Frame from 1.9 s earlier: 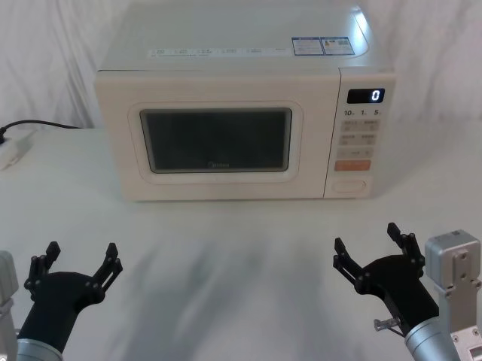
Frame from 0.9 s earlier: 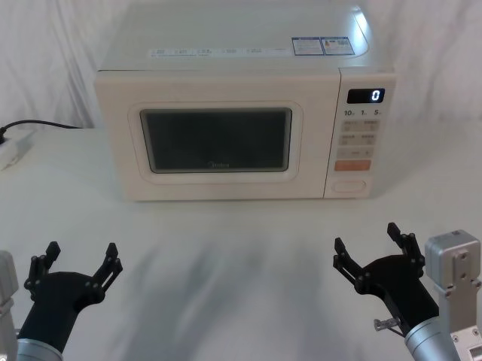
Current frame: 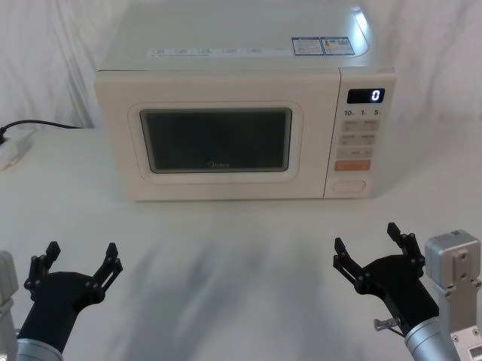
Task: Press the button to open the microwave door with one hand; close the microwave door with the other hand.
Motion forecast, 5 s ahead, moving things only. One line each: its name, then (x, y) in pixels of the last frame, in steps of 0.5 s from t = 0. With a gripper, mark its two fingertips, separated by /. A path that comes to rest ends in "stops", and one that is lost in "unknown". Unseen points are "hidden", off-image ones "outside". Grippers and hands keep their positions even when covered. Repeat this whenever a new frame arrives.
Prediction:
robot's right gripper: (337, 234)/(388, 221) (339, 233)/(385, 221) (351, 230)/(374, 224) (363, 230)/(365, 230) (364, 224)/(366, 223) (357, 212)/(358, 212) (352, 200)/(353, 199) (348, 194)/(349, 194) (348, 189)/(350, 188) (349, 184)/(350, 184) (350, 180)/(351, 180)

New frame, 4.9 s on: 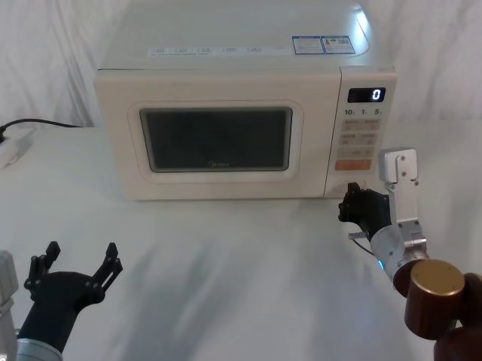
white microwave door: (219, 135) (219, 135) (219, 135) (219, 135) (219, 135) (219, 136) (213, 156) (194, 189) (176, 202) (157, 214) (154, 217)
robot's right gripper: (350, 181)/(351, 180) (349, 180)/(350, 180) (348, 181)/(349, 181) (345, 180)/(346, 180) (345, 179)/(347, 179) (346, 179)/(347, 179) (344, 178)/(345, 178) (347, 177)/(349, 177) (348, 183)/(350, 183) (357, 193)/(358, 193) (389, 205)/(409, 204)

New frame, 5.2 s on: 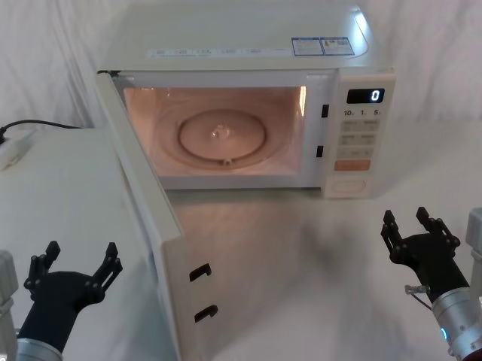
robot's left gripper: (54, 242)/(108, 242) (54, 242)/(108, 242) (54, 242)/(108, 242) (54, 242)/(108, 242) (54, 242)/(108, 242) (54, 242)/(108, 242) (54, 242)/(108, 242) (54, 242)/(108, 242) (60, 241)/(102, 241) (72, 242)/(89, 242) (79, 245)/(80, 245)
robot's right gripper: (389, 207)/(418, 205) (378, 208)/(427, 204) stops

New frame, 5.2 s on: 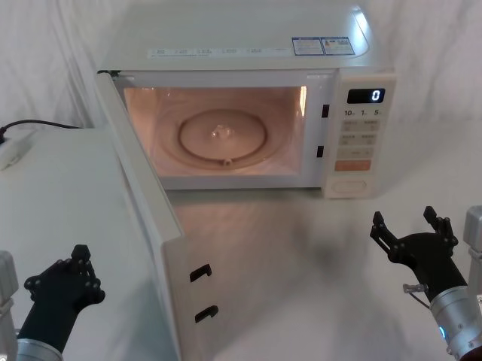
white microwave door: (154, 217) (154, 217) (154, 217) (154, 217) (159, 213) (181, 197) (202, 180) (216, 166) (219, 155) (221, 146) (221, 140)
robot's left gripper: (79, 245)/(80, 245) (74, 235)/(76, 235) (51, 206)/(53, 206) (96, 181)/(97, 182) (132, 167)/(134, 167) (171, 145)/(172, 145) (198, 134)/(199, 134) (212, 120)/(214, 120) (214, 111)/(215, 112) (210, 102)/(211, 102) (215, 101)/(216, 101)

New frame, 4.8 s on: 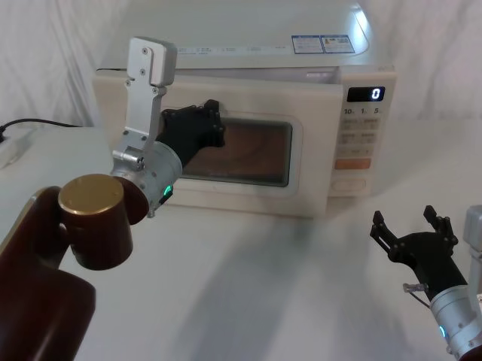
robot's left gripper: (212, 101)/(213, 101) (219, 99)/(220, 100) (223, 95)/(224, 95) (224, 96)/(225, 96) (224, 92)/(225, 92) (224, 91)/(226, 91) (226, 91)/(227, 91) (225, 95)/(227, 96) (196, 105)/(200, 107) (139, 138)/(163, 147) (98, 184)/(145, 198)

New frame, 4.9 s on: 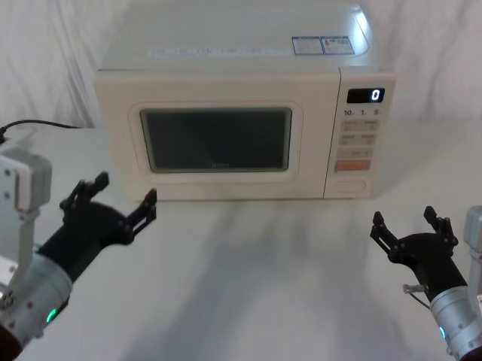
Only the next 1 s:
robot's left gripper: (105, 174)/(149, 188) (77, 211)/(127, 222) (66, 228)/(117, 238)

